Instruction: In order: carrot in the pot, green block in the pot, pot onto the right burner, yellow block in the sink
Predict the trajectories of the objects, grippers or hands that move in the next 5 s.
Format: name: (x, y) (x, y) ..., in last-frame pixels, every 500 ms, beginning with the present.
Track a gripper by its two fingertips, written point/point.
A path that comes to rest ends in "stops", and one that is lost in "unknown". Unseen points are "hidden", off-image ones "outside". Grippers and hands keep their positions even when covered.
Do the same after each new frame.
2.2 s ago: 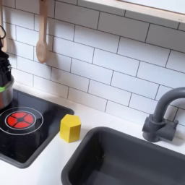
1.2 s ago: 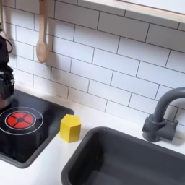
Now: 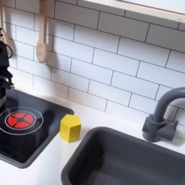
steel pot: (1, 92) (3, 95) (6, 98) (10, 100) (13, 102) (17, 104) (19, 107) (20, 108) stops
orange toy carrot: hidden hidden (1, 96) (4, 97) (9, 98) (13, 100) (16, 104) (17, 106) stops
green block: hidden hidden (0, 100) (2, 101) (6, 104) (9, 107) (12, 111) stops
gripper: outside outside (12, 100)/(12, 100) (19, 103)/(20, 103) (28, 104)/(29, 104) (34, 108)/(35, 108) (36, 114)/(37, 114) (36, 115)/(37, 116) (30, 107)/(41, 114) (27, 91)/(45, 102) (40, 104)/(56, 116)

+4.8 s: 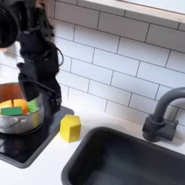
yellow pentagonal block: (70, 128) (70, 128) (70, 128) (70, 128) (70, 128) (72, 129) (72, 130) (73, 131) (71, 123) (88, 145) (102, 165)
gripper: (34, 96)/(51, 108) (46, 111)/(62, 125) (47, 117)/(63, 130) (54, 122)/(70, 135) (58, 121)/(74, 133) (63, 124)/(78, 137) (66, 128)/(81, 140) (68, 129)/(79, 138) (66, 121)/(78, 130) (84, 139)/(96, 150) (99, 162)/(111, 175)

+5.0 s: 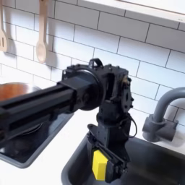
yellow pentagonal block: (102, 165) (110, 172) (114, 179) (115, 183) stops
gripper: (99, 162)/(111, 175) (105, 169)/(117, 183) (109, 177)/outside (110, 178)/outside (109, 162)/(125, 179) (86, 133)/(103, 149) (32, 92)/(53, 106) outside/(18, 80) outside/(17, 80) outside/(18, 78) outside/(16, 50)

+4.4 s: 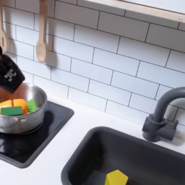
gripper: outside/(17, 80) outside/(16, 56) outside/(13, 26) outside outside outside outside outside outside outside outside

